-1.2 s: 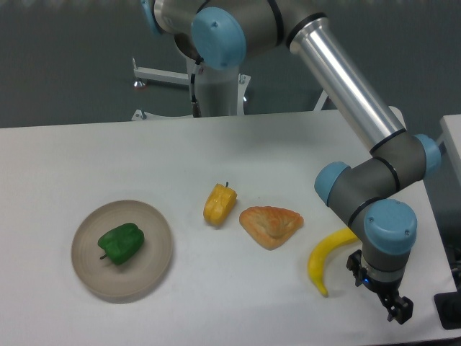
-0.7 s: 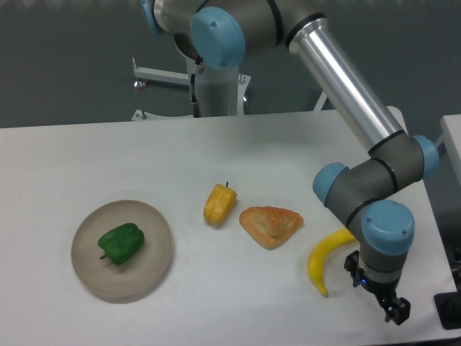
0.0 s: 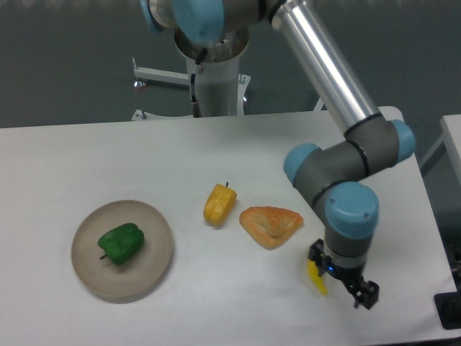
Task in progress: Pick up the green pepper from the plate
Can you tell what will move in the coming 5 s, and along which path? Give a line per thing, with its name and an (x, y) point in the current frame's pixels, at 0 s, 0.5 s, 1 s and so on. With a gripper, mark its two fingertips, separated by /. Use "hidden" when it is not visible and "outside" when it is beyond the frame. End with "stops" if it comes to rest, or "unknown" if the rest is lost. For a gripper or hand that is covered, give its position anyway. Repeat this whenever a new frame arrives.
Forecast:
green pepper: (121, 243) (121, 243) (121, 243) (121, 243) (121, 243) (121, 243) (121, 243) (121, 243) (120, 245) (119, 246) (150, 253)
gripper: (358, 305)/(325, 276) (296, 273)/(260, 250) (214, 256)/(177, 236) (171, 241)/(136, 223) (156, 243)/(125, 221) (150, 245)/(121, 222) (142, 244)/(114, 220) (141, 244)/(113, 221) (140, 246)/(111, 224) (131, 243)/(119, 233) (163, 251)/(150, 242)

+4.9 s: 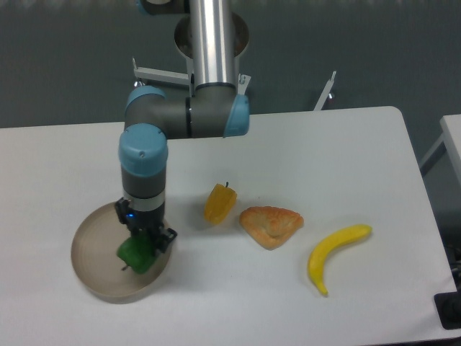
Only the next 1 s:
green pepper: (138, 252) (192, 256) (241, 240)
gripper: (148, 250)/(135, 240) (208, 256)/(194, 247) (255, 239)/(240, 230)

